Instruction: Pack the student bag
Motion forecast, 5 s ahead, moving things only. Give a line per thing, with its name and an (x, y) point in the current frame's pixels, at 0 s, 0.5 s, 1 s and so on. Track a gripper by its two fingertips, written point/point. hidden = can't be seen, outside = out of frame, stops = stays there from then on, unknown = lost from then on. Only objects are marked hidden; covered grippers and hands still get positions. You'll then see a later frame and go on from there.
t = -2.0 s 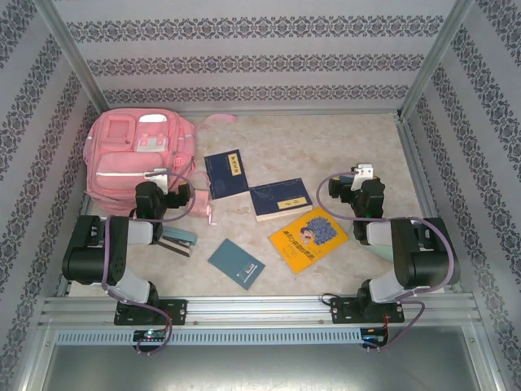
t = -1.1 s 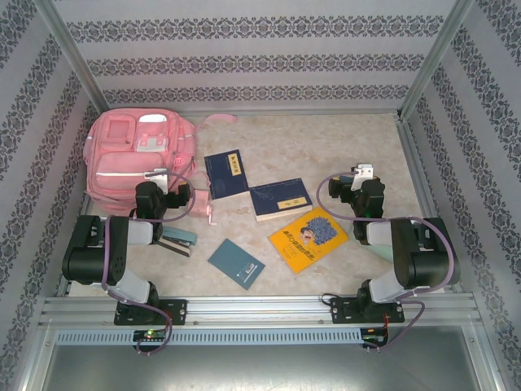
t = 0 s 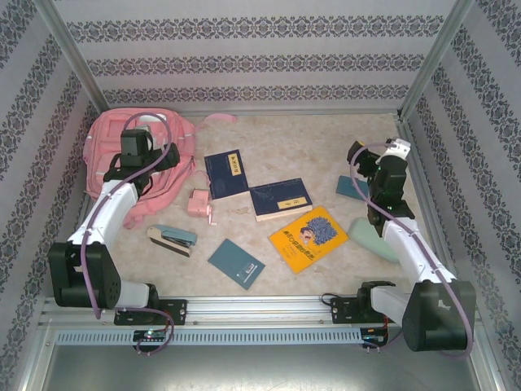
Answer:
pink backpack: (140, 161) (140, 161) (145, 161) (154, 161) (176, 159) (185, 159) (185, 160) (185, 160) (188, 153) (203, 144) (204, 147)
thin navy book with yellow label: (226, 174) (226, 174) (227, 174) (230, 174) (247, 173) (253, 173) stops
thick navy book with yellow label: (281, 199) (281, 199) (281, 199) (284, 199) (297, 198) (303, 198) stops
pink crank pencil sharpener: (199, 204) (199, 204) (199, 204) (202, 205) (217, 212) (223, 215) stops
robot's left gripper: (142, 159)/(171, 151) (163, 168)/(180, 165) (168, 175)/(182, 174) (195, 171)/(196, 171) (224, 165)/(225, 165) (210, 172)/(221, 171) (193, 205)/(204, 202) (189, 215)/(199, 211) (177, 210)/(185, 206) (170, 200)/(178, 197) (158, 195)/(170, 192)
robot's right gripper: (360, 144)/(388, 156) (302, 148)/(329, 153) (280, 161)/(307, 162) (276, 162)/(303, 163) (270, 168)/(296, 168) (254, 159)/(276, 160) (240, 150)/(253, 152) (232, 143)/(241, 147) (237, 145)/(237, 145) (241, 149)/(241, 149) (230, 167)/(238, 171)

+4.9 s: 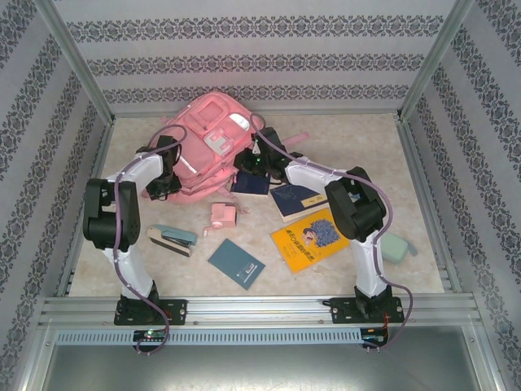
pink backpack: (204, 147) (200, 147) (196, 147) (193, 147) (191, 147) stops
robot's left gripper: (158, 197)/(169, 193) (175, 192)/(188, 188) (209, 198)/(220, 196) (210, 194)/(220, 193) (212, 189)/(220, 188) (213, 187)/(220, 186) (213, 186)/(223, 186) (213, 184)/(221, 183) (212, 187)/(220, 187) (215, 186)/(217, 186) (214, 184)/(214, 184)
robot's right gripper: (234, 163)/(237, 165) (241, 167)/(252, 173) (233, 172)/(241, 177) (234, 173)/(234, 173) (230, 165)/(230, 165) stops

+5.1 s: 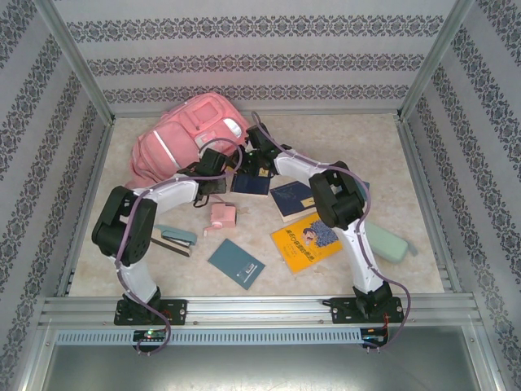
pink backpack: (189, 144) (194, 144) (196, 145) (205, 146) (214, 146) (217, 147) (222, 149) (235, 152) (247, 155) stops
thin navy book with yellow label: (252, 173) (252, 173) (252, 173) (258, 173) (265, 172) (264, 171) (263, 171) hidden hidden hidden hidden
robot's left gripper: (212, 183)/(213, 183) (194, 187)/(195, 187) (186, 187)/(187, 187) (211, 191)/(211, 191) (227, 197)/(227, 197) (221, 198)/(222, 198) (182, 197)/(182, 197) (190, 191)/(191, 191) (244, 198)/(245, 198) (250, 203)/(250, 203) (249, 204)/(249, 204)
robot's right gripper: (228, 166)/(228, 166) (236, 163)/(236, 163) (241, 159)/(241, 159) (263, 148)/(272, 157) (240, 172)/(248, 182) (232, 181)/(232, 181) (241, 175)/(242, 176) (261, 165)/(261, 166) (295, 144)/(305, 153) (263, 186)/(274, 196) (262, 190)/(272, 202)

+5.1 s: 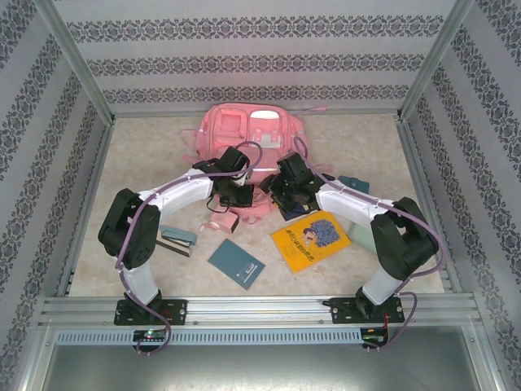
pink backpack: (250, 156) (251, 154) (262, 151) (276, 147) (280, 143) (260, 143) (211, 142) (201, 150) (199, 152) (196, 151) (192, 150)
thin navy book with yellow label: hidden hidden hidden (260, 171) (260, 171) (260, 171) (260, 171) (261, 171) (261, 171) (268, 171) (276, 170)
robot's left gripper: (249, 204)/(249, 204) (249, 204)/(249, 204) (241, 191)/(241, 191) (227, 175)/(227, 175) (225, 153)/(226, 153) (206, 156)/(207, 156) (172, 171)/(173, 171) (187, 188)/(200, 186) (231, 183)/(243, 183) (246, 190)/(253, 190) (231, 181)/(241, 180)
robot's right gripper: (263, 190)/(273, 202) (259, 200)/(262, 204) (277, 186)/(277, 186) (296, 175)/(296, 175) (295, 176)/(295, 176) (277, 172)/(277, 172) (260, 149)/(260, 149) (259, 141)/(270, 147) (276, 160)/(277, 160) (269, 169)/(269, 169) (288, 170)/(288, 170)

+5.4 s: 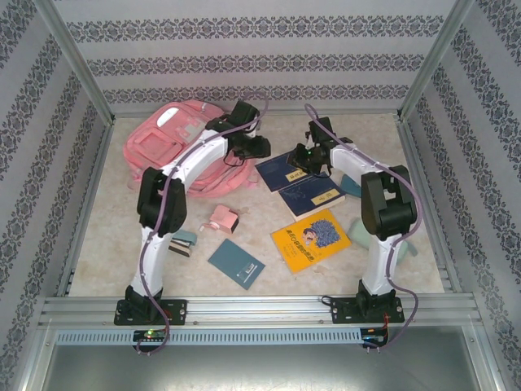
pink backpack: (190, 149) (188, 149) (186, 150) (183, 151) (183, 150) (180, 151) stops
thin navy book with yellow label: (282, 169) (283, 169) (279, 171) (275, 173) (274, 173) (269, 175) (267, 175) (265, 175) (264, 175) (264, 175) (271, 174)
thick navy book with yellow label: (312, 195) (312, 195) (319, 200) (325, 202) stops
robot's left gripper: (254, 155)/(266, 154) (264, 160)/(276, 160) (259, 172)/(270, 171) (257, 182)/(270, 180) (258, 170)/(271, 169) (252, 172)/(265, 171) (246, 174)/(259, 174) (243, 170)/(257, 168) (244, 173)/(257, 172) (247, 175)/(259, 174) (253, 174)/(262, 169)
robot's right gripper: (291, 163)/(296, 166) (288, 182)/(291, 184) (295, 173)/(298, 175) (295, 170)/(305, 176) (287, 173)/(296, 177) (287, 174)/(295, 178) (284, 174)/(292, 177) (277, 172)/(285, 175) stops

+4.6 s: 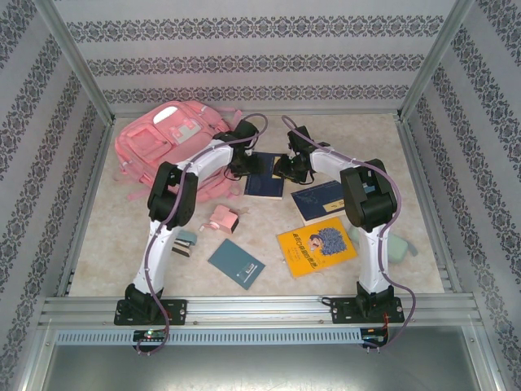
thin navy book with yellow label: (265, 175) (271, 174) (272, 173) (274, 168) (279, 157) (282, 148) (280, 150) (278, 152) (274, 155) (269, 158) (269, 160)
robot's left gripper: (247, 175)/(259, 174) (254, 171)/(263, 166) (260, 170)/(266, 165) (264, 171)/(266, 170) (273, 150)/(274, 148) (274, 145)/(275, 144) (266, 150)/(268, 147) (250, 156)/(258, 150) (203, 156)/(216, 157) (202, 167)/(214, 173) (211, 159)/(211, 159)
robot's right gripper: (277, 174)/(285, 178) (279, 174)/(287, 178) (279, 174)/(287, 177) (286, 170)/(297, 178) (285, 147)/(292, 159) (284, 142)/(287, 154) (287, 144)/(287, 146) (285, 146)/(286, 147) (283, 151)/(283, 152) (279, 152)/(279, 154) (277, 155)/(277, 156)

